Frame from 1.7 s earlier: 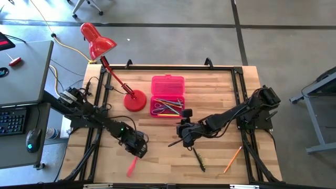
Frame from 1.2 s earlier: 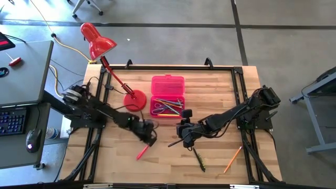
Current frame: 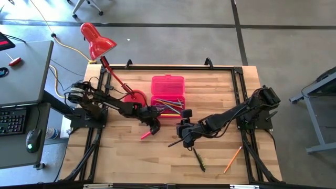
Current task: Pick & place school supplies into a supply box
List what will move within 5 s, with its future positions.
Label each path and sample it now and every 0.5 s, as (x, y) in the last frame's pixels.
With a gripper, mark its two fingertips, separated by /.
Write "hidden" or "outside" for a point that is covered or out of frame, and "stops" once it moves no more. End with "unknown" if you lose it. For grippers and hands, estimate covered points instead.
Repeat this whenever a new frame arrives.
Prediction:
robot's left gripper: (159, 124)/(160, 127) (159, 130)/(161, 134) (159, 127)/(159, 132) (149, 124)/(149, 129) (155, 134)/(153, 140) (158, 134)/(156, 140) (161, 134)/(159, 139) (165, 135)/(164, 140) (165, 136)/(163, 141) (161, 137)/(160, 141) (162, 134)/(161, 139)

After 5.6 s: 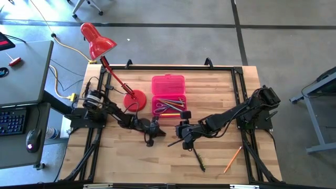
pink pen: hidden hidden (141, 144) (141, 144) (141, 144) (141, 145) (149, 136) (167, 116) (170, 111) stops
robot's left gripper: (162, 133)/(162, 134) (172, 131)/(172, 132) (175, 121)/(175, 122) (148, 111)/(148, 113) (135, 100)/(135, 101) stops
robot's right gripper: (176, 131)/(176, 128) (176, 131)/(176, 128) (178, 133)/(178, 130) (171, 140)/(171, 137) (151, 146)/(150, 143) (145, 146)/(145, 144) (147, 140)/(147, 140) (173, 116)/(173, 116) (169, 113)/(169, 112) (166, 116)/(167, 112) (192, 142)/(193, 138)

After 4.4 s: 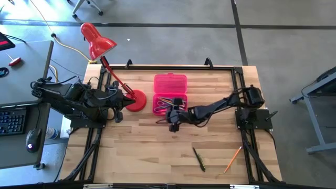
orange pencil: (233, 160) hidden hidden hidden hidden (226, 159) hidden (172, 103) stops
black pen: (199, 160) (199, 160) (199, 160) (199, 160) (199, 160) (197, 159) (191, 159) stops
short yellow-green pencil: (202, 161) (202, 161) (202, 161) (202, 161) (202, 161) (199, 161) (193, 161) stops
robot's right gripper: (166, 113)/(167, 110) (184, 138)/(184, 134) (227, 157)/(226, 153) (232, 169)/(229, 165) (229, 166)/(227, 163) (208, 154)/(207, 153) (185, 120)/(185, 120) (172, 99)/(172, 99) (170, 104)/(171, 103) (168, 118)/(168, 115) (185, 156)/(183, 153)

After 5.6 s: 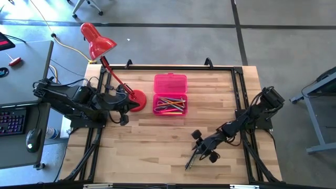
black pen: (191, 159) (191, 159) (187, 157) (187, 140) (179, 117) (170, 108) stops
short yellow-green pencil: (193, 161) (193, 161) (193, 161) (193, 161) (193, 161) (193, 161) (193, 161) (194, 160) (191, 158) (182, 138) (172, 108)
robot's right gripper: (195, 154)/(193, 151) (194, 153)/(192, 150) (192, 154)/(191, 152) (182, 147)/(182, 147) (174, 112)/(174, 112) (175, 109)/(175, 108) (176, 134)/(175, 132) (193, 163)/(192, 161) (192, 162)/(190, 161) (177, 143)/(177, 143) (171, 103)/(171, 103)

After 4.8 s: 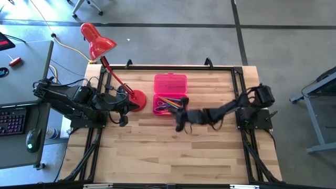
pink pen: (170, 110) (170, 110) (170, 110) (171, 115) (172, 136) stops
orange pencil: (172, 103) (172, 103) (172, 103) (175, 109) (173, 126) stops
black pen: (170, 108) (170, 108) (170, 108) (172, 113) (172, 133) stops
short yellow-green pencil: (172, 111) (172, 105) (171, 104) (174, 109) (174, 128) stops
pink supply box: (171, 95) (171, 95) (171, 95) (175, 99) (171, 118) stops
robot's left gripper: (139, 106)/(139, 107) (141, 107)/(142, 108) (145, 105)/(146, 106) (145, 103)/(145, 104) (146, 107)/(147, 108) (147, 115)/(147, 116) (143, 115)/(143, 115) (146, 114)/(147, 114) (149, 108)/(149, 109) (152, 105)/(152, 106) (153, 107)/(153, 107)
robot's right gripper: (169, 111)/(169, 111) (172, 103)/(173, 103) (173, 107)/(174, 105) (176, 121)/(176, 120) (180, 137)/(180, 137) (178, 132)/(178, 132) (182, 112)/(182, 112) (190, 104)/(190, 104) (193, 107)/(193, 107) (191, 105)/(191, 105) (184, 103)/(184, 103)

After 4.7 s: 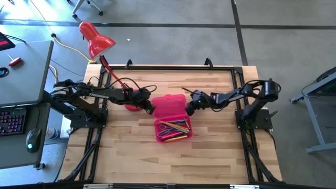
pink pen: (172, 136) (172, 136) (172, 136) (172, 136) (170, 137) (168, 141) (165, 143) (162, 145) stops
orange pencil: (174, 127) (174, 127) (173, 127) (172, 126) (169, 127) (165, 129) (163, 132) (162, 134) stops
black pen: (172, 133) (172, 133) (173, 133) (172, 134) (170, 135) (167, 138) (164, 140) (162, 143) stops
short yellow-green pencil: (174, 128) (174, 128) (174, 128) (173, 128) (170, 129) (167, 132) (165, 134) (163, 137) stops
pink supply box: (171, 118) (170, 118) (169, 119) (167, 119) (165, 120) (163, 124) (161, 125) stops
robot's left gripper: (151, 105)/(152, 105) (158, 110)/(158, 111) (158, 134)/(158, 135) (158, 139)/(158, 140) (155, 138)/(155, 139) (151, 136)/(151, 137) (148, 138)/(148, 139) (148, 141)/(148, 142) (152, 155)/(151, 156) (149, 157)/(148, 158) (150, 154)/(149, 155)
robot's right gripper: (188, 105)/(188, 105) (184, 104)/(184, 104) (182, 104)/(182, 104) (176, 102)/(176, 102) (175, 108)/(175, 108) (177, 117)/(177, 117) (181, 126)/(181, 126) (181, 137)/(181, 137) (184, 110)/(184, 110) (179, 102)/(179, 102) (171, 107)/(171, 107)

